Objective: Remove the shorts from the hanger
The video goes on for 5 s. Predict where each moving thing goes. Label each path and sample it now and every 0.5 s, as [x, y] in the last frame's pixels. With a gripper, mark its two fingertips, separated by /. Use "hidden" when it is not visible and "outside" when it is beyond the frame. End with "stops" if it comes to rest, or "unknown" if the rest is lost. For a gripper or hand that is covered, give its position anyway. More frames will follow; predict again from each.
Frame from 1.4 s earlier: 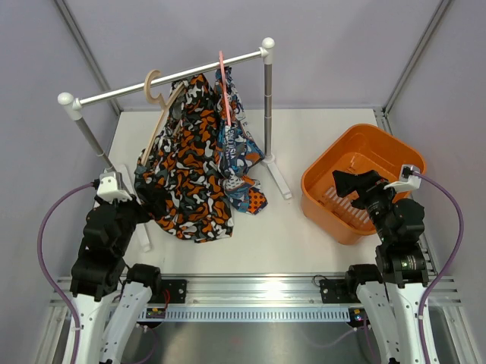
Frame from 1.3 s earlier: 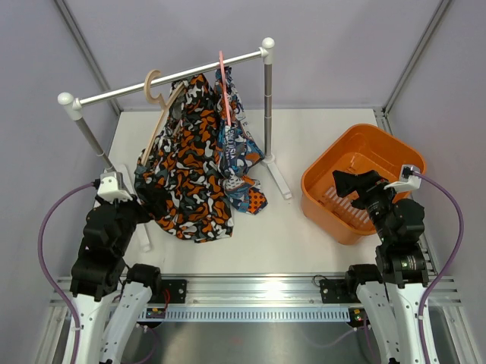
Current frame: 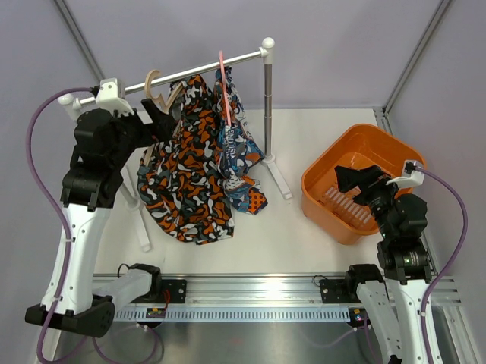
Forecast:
orange camouflage shorts: [188, 169] [187, 169] [187, 169] [187, 169] [172, 182] [185, 201] [184, 207] [184, 215] [187, 222] [197, 230] [208, 237]
beige hanger: [163, 118] [165, 117] [166, 116] [167, 115] [154, 127] [164, 178] [167, 189] [170, 198] [179, 208] [194, 224] [210, 239]
blue patterned shorts: [238, 149] [238, 149] [238, 149] [238, 149] [237, 154] [236, 155] [236, 155] [235, 155] [236, 156] [243, 159] [250, 161]
robot's left gripper: [142, 122]/[172, 117] [147, 116]/[171, 112] [163, 114]/[179, 111] [165, 113]/[177, 112] [148, 118]/[161, 116] [155, 142]/[156, 142] [166, 152]/[167, 152] [165, 151]/[166, 152] [177, 169]/[178, 170] [190, 188]/[191, 189] [236, 213]/[236, 214]
robot's right gripper: [338, 167]/[356, 175] [337, 165]/[356, 175] [337, 165]/[356, 174] [338, 165]/[357, 174] [328, 166]/[349, 173] [320, 169]/[340, 173] [306, 171]/[325, 170] [239, 178]/[262, 166] [202, 194]/[226, 181] [211, 205]/[237, 192] [259, 192]/[289, 185]

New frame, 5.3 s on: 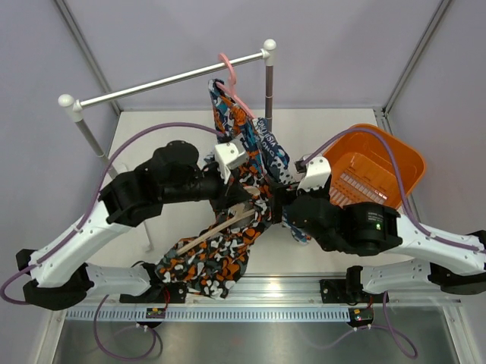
orange camouflage shorts: [221, 237] [229, 238] [240, 235] [240, 236] [239, 238] [235, 238] [227, 237] [219, 236] [213, 235] [224, 241] [330, 196]
beige hanger: [224, 224] [231, 200] [245, 189] [243, 189] [241, 189] [237, 189] [233, 184] [230, 180] [222, 161] [225, 131] [231, 132]
blue patterned shorts: [260, 159] [266, 158] [272, 158] [271, 157] [269, 156] [266, 155] [259, 155] [251, 155] [248, 154] [245, 153] [249, 152]
robot's left gripper: [251, 196]/[251, 196] [243, 156]/[244, 157] [275, 156]/[276, 157] [283, 157]/[284, 158] [280, 151]/[280, 152] [258, 159]/[259, 161] [237, 172]/[237, 173] [199, 188]/[200, 189] [177, 162]/[177, 163] [195, 109]/[196, 110] [216, 110]/[218, 110]
robot's right gripper: [270, 198]/[300, 191] [264, 193]/[294, 185] [282, 179]/[313, 173] [276, 178]/[310, 172] [264, 183]/[290, 178] [285, 176]/[302, 175] [290, 168]/[290, 168] [294, 159]/[294, 159] [278, 163]/[278, 163] [256, 175]/[256, 175] [390, 127]/[390, 127]

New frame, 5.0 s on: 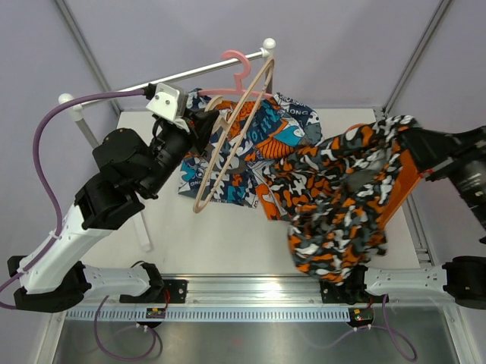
orange camouflage shorts: [339, 192] [381, 173] [420, 155] [394, 155] [354, 166] [351, 183] [353, 189] [355, 195] stops
beige hanger: [232, 133] [231, 142] [230, 151] [224, 159] [220, 168] [217, 177] [209, 184] [201, 192] [196, 197] [198, 200] [199, 203]
blue patterned shorts: [249, 152] [243, 150] [237, 148] stops
robot's left gripper: [217, 110]/[218, 111] [222, 119]/[223, 119] [216, 129]/[217, 130] [212, 135]/[213, 136] [210, 144]/[211, 144] [212, 150]/[213, 151] [206, 154]/[207, 154] [199, 161]/[200, 162] [176, 146]/[177, 146] [182, 112]/[183, 112] [187, 140]/[188, 140]
robot's right gripper: [399, 125]/[399, 125] [471, 53]/[471, 53] outside [417, 27]/[417, 27] [411, 51]/[411, 51] [399, 131]/[399, 131] [375, 165]/[375, 165] [390, 129]/[403, 152] [381, 110]/[399, 128] [301, 129]/[321, 134] [247, 153]/[265, 142]

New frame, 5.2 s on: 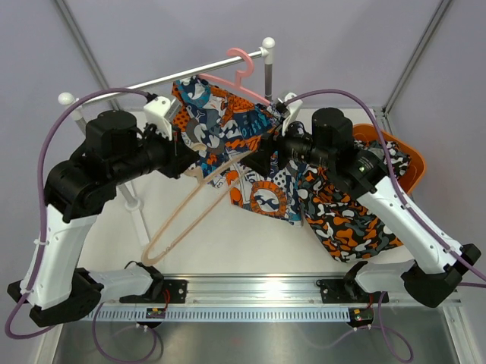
beige hanger: [200, 204] [209, 210] [217, 210] [221, 209] [225, 209] [227, 210] [226, 209] [227, 205] [226, 197] [225, 196] [223, 195]
robot's left gripper: [198, 155]/[199, 156] [213, 167]/[213, 167] [219, 164]/[220, 165] [220, 163]/[221, 163] [219, 161]/[219, 162] [218, 163]/[220, 165] [212, 157]/[222, 172] [192, 160]/[206, 184] [202, 167]/[214, 190] [216, 170]/[225, 190] [222, 180]/[223, 186]
robot's right gripper: [242, 160]/[258, 143] [231, 185]/[237, 161] [218, 194]/[220, 172] [212, 188]/[212, 177] [210, 187]/[210, 184] [211, 191]/[210, 190] [211, 189]/[211, 189] [212, 183]/[212, 182] [210, 177]/[210, 176] [208, 176]/[208, 175] [206, 174]/[206, 173]

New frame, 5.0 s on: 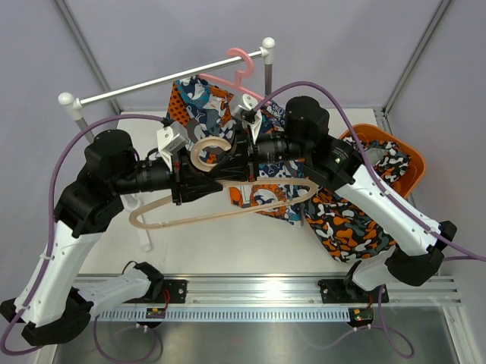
beige hanger: [222, 195] [221, 194] [214, 239] [205, 252] [205, 253] [205, 253] [205, 253] [205, 253] [207, 242] [208, 231] [210, 212]
robot's left gripper: [222, 180]/[223, 186] [220, 180]/[221, 186] [217, 181]/[219, 187] [211, 187]/[220, 196] [189, 209]/[205, 216] [204, 243]/[218, 256] [211, 253]/[225, 266] [212, 257]/[225, 268] [222, 265]/[223, 266] [236, 247]/[237, 248] [225, 210]/[226, 210]
robot's right gripper: [206, 174]/[206, 173] [204, 175]/[204, 172] [208, 173]/[210, 160] [227, 166]/[238, 152] [259, 203]/[276, 197] [264, 197]/[282, 194] [276, 189]/[294, 186] [280, 191]/[298, 188] [282, 192]/[299, 189] [284, 193]/[301, 190] [285, 185]/[302, 183]

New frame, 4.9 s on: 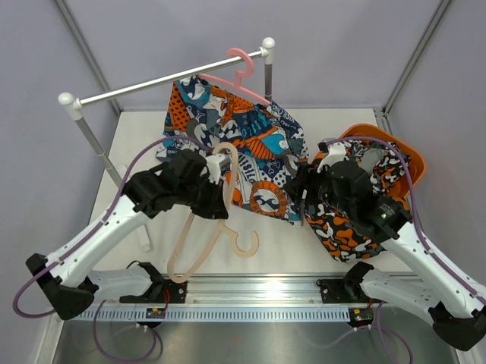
beige hanger: [210, 216] [213, 183] [215, 152] [210, 137] [203, 114] [194, 102] [191, 100] [188, 101] [188, 111] [181, 128] [194, 134]
pink hanger: [235, 80] [235, 80] [235, 80] [235, 80] [235, 80] [233, 81] [231, 80] [231, 80] [229, 79] [229, 82] [224, 88]
white and silver clothes rack: [175, 129] [175, 129] [175, 129] [175, 129] [174, 129] [172, 129] [169, 128] [169, 130] [167, 129] [167, 133] [159, 142]
robot's left gripper: [226, 216]/[227, 216] [214, 171]/[214, 171] [212, 136]/[212, 135] [199, 114]/[198, 114] [191, 93]/[190, 93] [178, 82]/[177, 82] [174, 81]/[173, 80] [171, 81]/[170, 80] [171, 91]/[170, 90] [176, 95]/[169, 90] [184, 124]/[179, 116]
robot's right gripper: [285, 185]/[302, 183] [286, 185]/[303, 182] [289, 186]/[305, 184] [293, 185]/[310, 182] [293, 185]/[310, 182] [293, 185]/[309, 182] [292, 185]/[308, 182] [292, 185]/[308, 182] [291, 185]/[308, 183] [291, 185]/[307, 183] [295, 176]/[314, 173]

